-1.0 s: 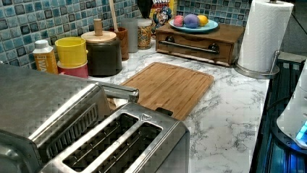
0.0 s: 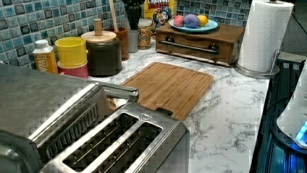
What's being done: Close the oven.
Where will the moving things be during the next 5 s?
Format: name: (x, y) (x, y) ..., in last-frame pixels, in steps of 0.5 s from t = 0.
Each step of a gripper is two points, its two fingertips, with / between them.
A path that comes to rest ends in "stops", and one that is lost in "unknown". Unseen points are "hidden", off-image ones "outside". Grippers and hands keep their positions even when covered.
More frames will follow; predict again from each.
stainless steel oven door: (90, 97) (90, 97) (90, 97) (90, 97) (90, 97) (90, 97) (90, 97) (89, 96) (88, 94) (79, 91) (70, 88)
black robot gripper: (133, 29)/(135, 28) (124, 45)/(127, 44) (120, 54)/(123, 54) (117, 64)/(119, 64) (113, 85)/(115, 85) (106, 89)/(109, 88) (104, 90)/(106, 89) (104, 87)/(106, 87) (104, 85)/(106, 84) (86, 79)/(89, 78) (69, 73)/(72, 73)

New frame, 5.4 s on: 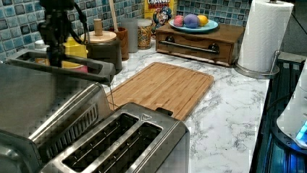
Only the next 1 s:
black robot gripper: (55, 69)/(58, 68) (53, 63)/(57, 63) (54, 30)/(58, 29)

